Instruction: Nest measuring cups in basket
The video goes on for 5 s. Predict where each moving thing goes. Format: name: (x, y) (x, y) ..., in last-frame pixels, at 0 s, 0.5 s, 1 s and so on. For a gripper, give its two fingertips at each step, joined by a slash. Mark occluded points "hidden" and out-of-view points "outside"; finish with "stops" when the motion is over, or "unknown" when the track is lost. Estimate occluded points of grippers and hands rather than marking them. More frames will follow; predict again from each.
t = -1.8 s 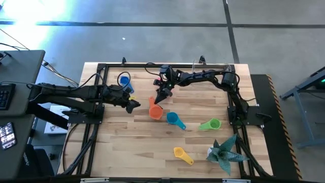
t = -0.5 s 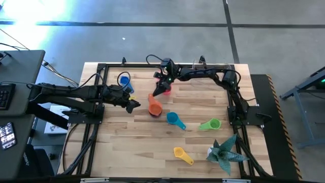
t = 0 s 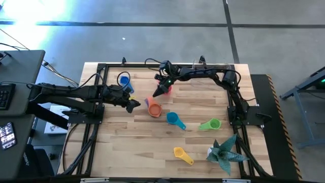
robot's left gripper: (139, 103)/(140, 104) (139, 103)/(140, 104) (135, 103)/(136, 105) (133, 105)/(134, 107) (138, 107)/(139, 110) (142, 106)/(143, 109) (143, 102)/(144, 105) (143, 101)/(144, 104) (144, 101)/(145, 104) (140, 104)/(141, 107) (138, 101)/(139, 103)
robot's right gripper: (153, 97)/(153, 96) (154, 98)/(154, 98) (146, 100)/(147, 99) (149, 94)/(151, 93) (154, 96)/(156, 95) (155, 100)/(157, 99) (154, 99)/(156, 98) (153, 102)/(154, 100) (152, 103)/(153, 102) (152, 100)/(154, 99) (155, 88)/(157, 86)

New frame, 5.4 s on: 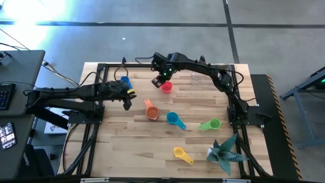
red measuring cup: (165, 85) (165, 85) (165, 85) (165, 85) (165, 86) (164, 88) (158, 93) (152, 101) (151, 108) stops
robot's left gripper: (135, 93)/(137, 96) (132, 86)/(134, 89) (132, 86)/(134, 89) (132, 86)/(134, 89) (132, 87)/(134, 89) (132, 87)/(134, 89) (132, 88)/(133, 90) (128, 88)/(130, 90) stops
robot's right gripper: (160, 82)/(162, 81) (171, 80)/(173, 79) (172, 88)/(174, 87) (170, 85)/(172, 84) (171, 87)/(173, 86) (171, 88)/(172, 88) (165, 91)/(165, 91) (160, 100)/(160, 100) (160, 110)/(160, 110) (157, 109)/(157, 109) (157, 112)/(157, 112)

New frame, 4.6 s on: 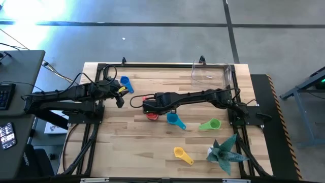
robot's right gripper: (157, 111)/(157, 111) (157, 112)/(157, 112) (156, 112)/(159, 112) (157, 114)/(159, 114) (158, 117)/(161, 116) (158, 117)/(161, 117) (158, 119)/(160, 118) (160, 118)/(163, 117) (165, 110)/(168, 108) (173, 103)/(175, 101) (176, 95)/(178, 93)

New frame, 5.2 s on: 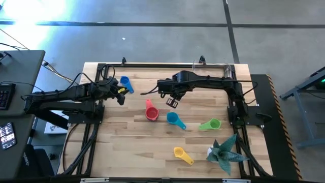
robot's left gripper: (127, 88)/(129, 90) (128, 87)/(130, 89) (128, 87)/(130, 89) (128, 87)/(130, 89) (129, 86)/(131, 88) (138, 81)/(140, 84) (148, 78)/(149, 80) (154, 85)/(154, 88) (154, 91)/(154, 94) (152, 95)/(152, 98) (150, 98)/(151, 101)
robot's right gripper: (177, 94)/(178, 91) (177, 94)/(178, 91) (181, 87)/(182, 84) (184, 82)/(186, 79) (190, 90)/(192, 88) (192, 94)/(193, 92) (191, 95)/(193, 93) (191, 95)/(193, 93) (190, 95)/(192, 93) stops

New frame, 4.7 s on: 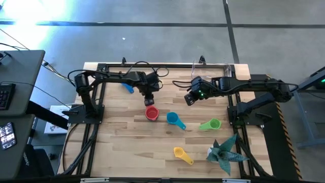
red measuring cup: (152, 110) (152, 113) (153, 115) (153, 118) stops
robot's left gripper: (152, 96)/(152, 99) (148, 100)/(149, 103) (146, 107)/(146, 110) (144, 116)/(145, 119) (143, 122)/(144, 125) (136, 117)/(138, 120) (133, 104)/(135, 107) (127, 93)/(128, 96) (125, 90)/(127, 93) stops
robot's right gripper: (188, 96)/(190, 94) (188, 96)/(190, 94) (188, 96)/(190, 95) (188, 97)/(190, 96) (188, 103)/(190, 101) (187, 103)/(189, 101) (183, 100)/(185, 99) (177, 104)/(180, 102) (172, 113)/(175, 110) (174, 114)/(177, 110) (175, 116)/(178, 113)

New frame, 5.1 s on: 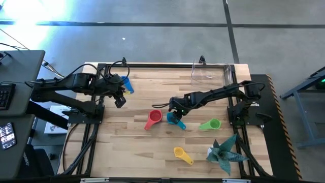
teal measuring cup: (175, 120) (174, 120) (173, 120) (167, 118) (160, 116) (155, 114) (153, 116) (154, 117) (155, 118) stops
robot's right gripper: (175, 116)/(178, 113) (176, 115)/(178, 114) (176, 115)/(177, 115) (175, 118)/(175, 118) (168, 117)/(168, 117) (160, 113)/(160, 113) (160, 114)/(160, 114) (162, 116)/(162, 116) (162, 117)/(162, 117) stops

